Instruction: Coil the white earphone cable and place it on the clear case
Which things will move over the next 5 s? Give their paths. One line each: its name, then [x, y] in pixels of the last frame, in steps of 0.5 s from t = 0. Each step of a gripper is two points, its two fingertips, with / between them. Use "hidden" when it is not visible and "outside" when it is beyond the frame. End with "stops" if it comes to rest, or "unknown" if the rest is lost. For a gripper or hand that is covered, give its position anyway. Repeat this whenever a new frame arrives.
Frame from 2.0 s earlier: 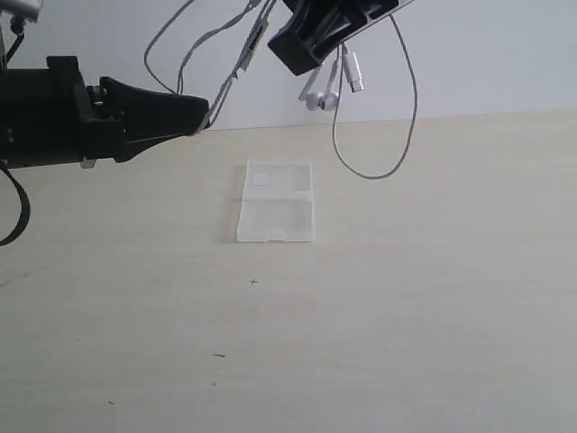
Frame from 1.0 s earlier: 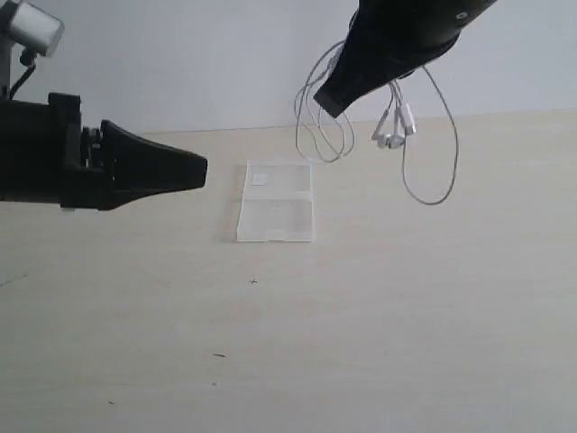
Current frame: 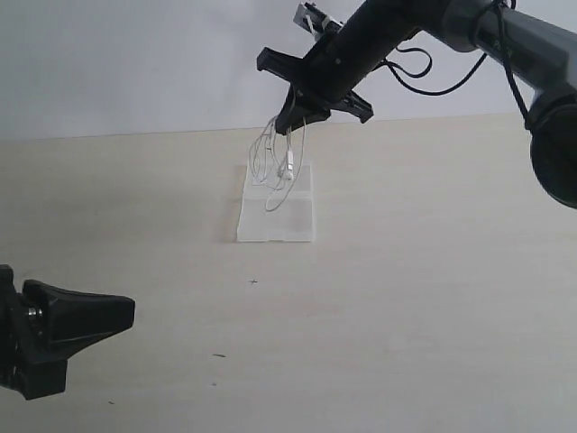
white earphone cable: [278, 161] [286, 178] [290, 194] [286, 192] [283, 182] [283, 188] [283, 194] [285, 202] [288, 202] stops
robot's left gripper: [134, 313]/[134, 313] [104, 299]/[104, 299] [102, 297]/[103, 297] [107, 298]/[108, 298] [108, 298]/[108, 298] [108, 298]/[108, 298] [108, 298]/[108, 298] [109, 296]/[110, 296] [109, 296]/[110, 296] [109, 296]/[110, 296] [86, 297]/[87, 297]
robot's right gripper: [281, 128]/[282, 128] [275, 121]/[275, 121] [299, 179]/[300, 179] [291, 162]/[291, 162] [286, 144]/[287, 144] [284, 164]/[285, 164] [267, 165]/[296, 173] [250, 191]/[280, 198] [272, 194]/[304, 197] [297, 179]/[331, 180] [357, 108]/[358, 108]

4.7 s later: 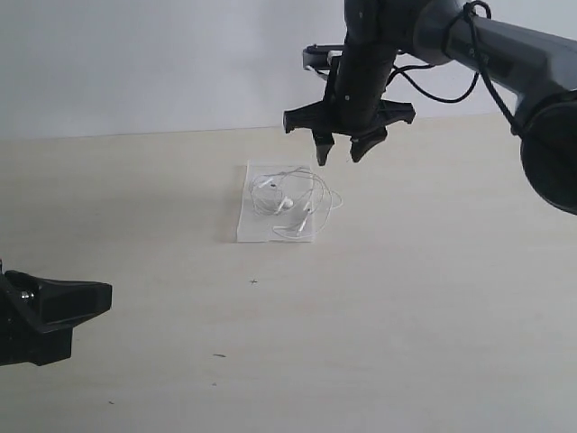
robot's left gripper: [109, 296]/[110, 296] [70, 296]/[70, 296] stops
robot's right gripper: [320, 161]/[355, 158] [369, 96]/[369, 96] [444, 177]/[445, 177] [500, 219]/[501, 219] [507, 200]/[507, 200] outside outside outside outside stops

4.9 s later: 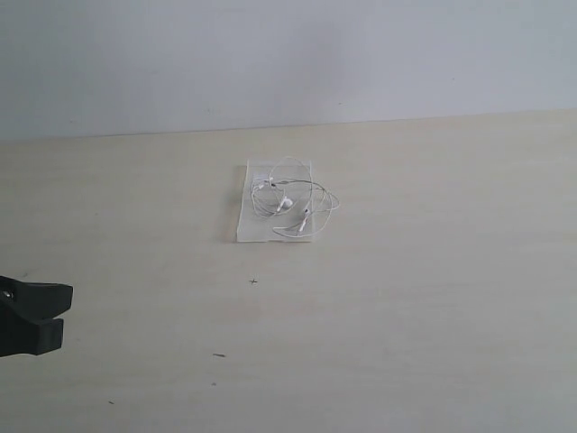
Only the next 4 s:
robot's left gripper: [69, 296]/[69, 296] [22, 245]/[22, 245] outside outside outside outside stops

